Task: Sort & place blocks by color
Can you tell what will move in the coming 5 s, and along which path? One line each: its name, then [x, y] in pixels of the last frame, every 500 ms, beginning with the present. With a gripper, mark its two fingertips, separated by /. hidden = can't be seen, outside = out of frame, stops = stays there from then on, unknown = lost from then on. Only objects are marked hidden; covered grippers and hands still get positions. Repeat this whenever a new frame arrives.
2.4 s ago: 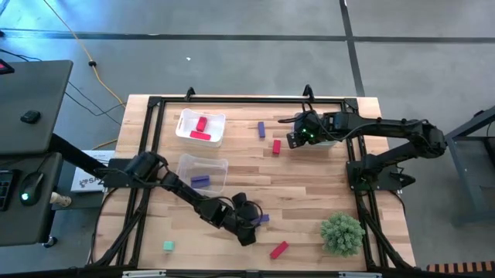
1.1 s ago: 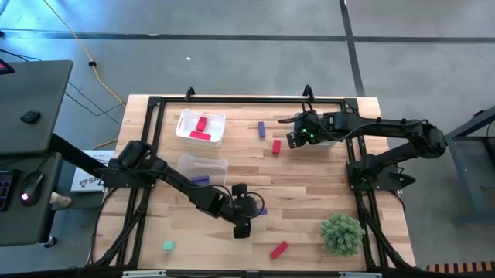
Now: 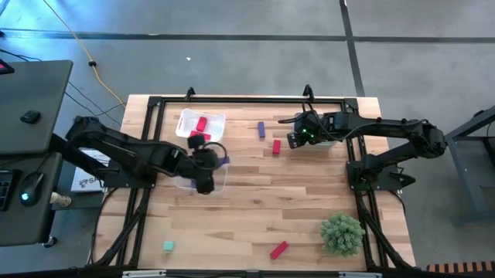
long purple block: [220, 162] [205, 168] [203, 170] hidden hidden hidden hidden hidden hidden hidden hidden
robot's left gripper: [217, 159]/[218, 163] [203, 164]/[204, 169] [198, 167]/[199, 171] [199, 163]/[200, 168] [202, 167]/[202, 171] [202, 169]/[203, 174] [201, 169]/[202, 178] [207, 167]/[210, 176] [211, 178]/[214, 187] [207, 188]/[211, 196] [207, 188]/[211, 196]
robot's right gripper: [295, 138]/[304, 135] [294, 139]/[302, 137] [292, 143]/[301, 140] [290, 151]/[298, 148] [284, 164]/[291, 160] [285, 181]/[291, 175] [284, 195]/[289, 186] [284, 212]/[284, 199] [284, 238]/[279, 222] [283, 243]/[278, 229] [285, 251]/[278, 238]

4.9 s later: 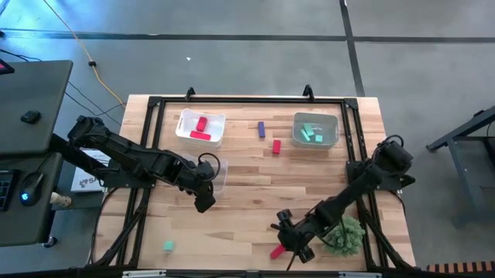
long red block: [279, 249] [279, 249] [277, 249] [275, 246] [266, 237] [256, 223] [242, 202] [237, 188] [231, 174] [228, 165] [228, 165]
robot's left gripper: [207, 188]/[211, 196] [207, 188]/[211, 196] [207, 188]/[211, 196] [207, 188]/[211, 196] [208, 187]/[213, 195] [210, 182]/[215, 189] [217, 181]/[219, 186] [218, 173]/[222, 176] [218, 172]/[222, 175] [220, 171]/[222, 174] [223, 171]/[223, 172]
robot's right gripper: [285, 250]/[279, 237] [286, 252]/[279, 239] [284, 248]/[280, 241] [283, 247]/[280, 242] [276, 241]/[275, 237] [264, 223]/[262, 219] [250, 203]/[250, 198] [241, 184]/[240, 180] [234, 169]/[233, 165] stops

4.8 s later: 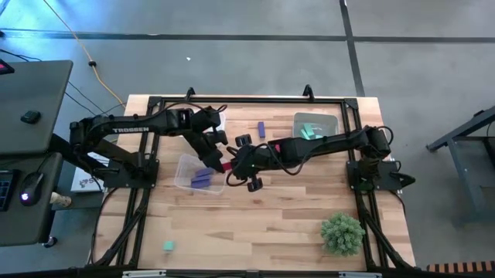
long red block: [228, 165] [228, 164] [229, 156] [226, 143] [218, 129] [210, 115] [210, 120] [210, 125] stops
robot's left gripper: [223, 171]/[224, 172] [224, 169]/[225, 170] [225, 166]/[225, 167] [220, 142]/[221, 143] [207, 117]/[209, 118] [206, 121]/[208, 121] [207, 127]/[208, 128] [205, 127]/[207, 129] [204, 125]/[208, 130] [204, 118]/[208, 123] [202, 111]/[205, 115]
robot's right gripper: [234, 166]/[232, 162] [236, 167]/[234, 160] [239, 160]/[238, 150] [246, 139]/[246, 129] [248, 131]/[248, 121] [248, 120]/[251, 111] [249, 113]/[255, 106] [251, 112]/[258, 107] [250, 116]/[258, 112] [254, 121]/[262, 118] [257, 126]/[265, 125]

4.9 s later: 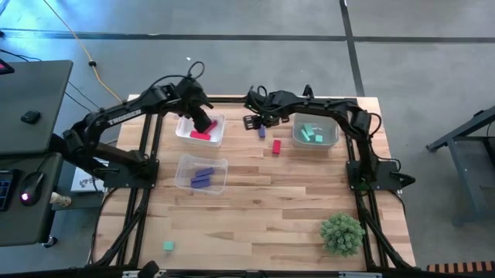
robot's left gripper: [202, 112]/[206, 117] [200, 110]/[203, 115] [199, 112]/[202, 117] [199, 112]/[202, 117] [197, 114]/[200, 119] [198, 121]/[201, 125] [200, 127]/[204, 130] [204, 136]/[207, 138] [205, 143]/[208, 144] [205, 149]/[209, 151] [206, 153]/[209, 154]
robot's right gripper: [257, 126]/[266, 124] [257, 131]/[265, 130] [258, 133]/[266, 132] [260, 133]/[265, 132] [256, 138]/[260, 137] [241, 139]/[244, 136] [234, 140]/[236, 136] [234, 147]/[234, 143] [225, 152]/[225, 147] [220, 156]/[220, 152] [214, 151]/[214, 147]

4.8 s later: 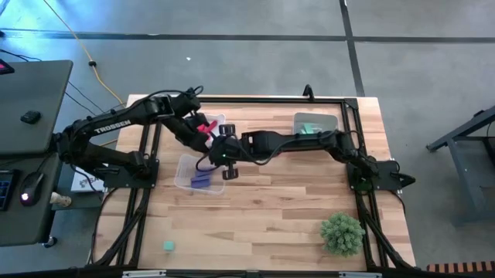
robot's left gripper: [206, 152]/[209, 153] [206, 153]/[209, 154] [207, 152]/[208, 153] [202, 148]/[202, 150] [194, 152]/[194, 154] [193, 161]/[193, 162] [192, 167]/[192, 168] [192, 167]/[193, 169] [192, 164]/[193, 168] [193, 163]/[194, 169] [198, 158]/[199, 164]
robot's right gripper: [217, 154]/[217, 149] [214, 152]/[213, 147] [214, 152]/[214, 146] [216, 151]/[219, 140] [227, 135]/[235, 127] [231, 135]/[239, 129] [252, 140]/[260, 133] [262, 150]/[271, 145] [266, 154]/[275, 150] [273, 155]/[280, 150] [278, 155]/[284, 149]

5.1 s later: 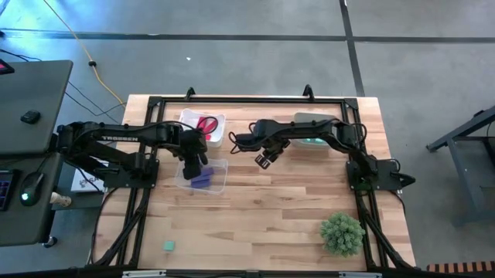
robot's right gripper: [278, 154]/[284, 148] [289, 152]/[294, 145] [297, 152]/[304, 147] [282, 151]/[291, 147] [274, 144]/[285, 144] [272, 147]/[283, 147] [270, 148]/[280, 148] [271, 151]/[282, 152] [274, 150]/[279, 151] [264, 152]/[269, 151] [253, 150]/[258, 147]

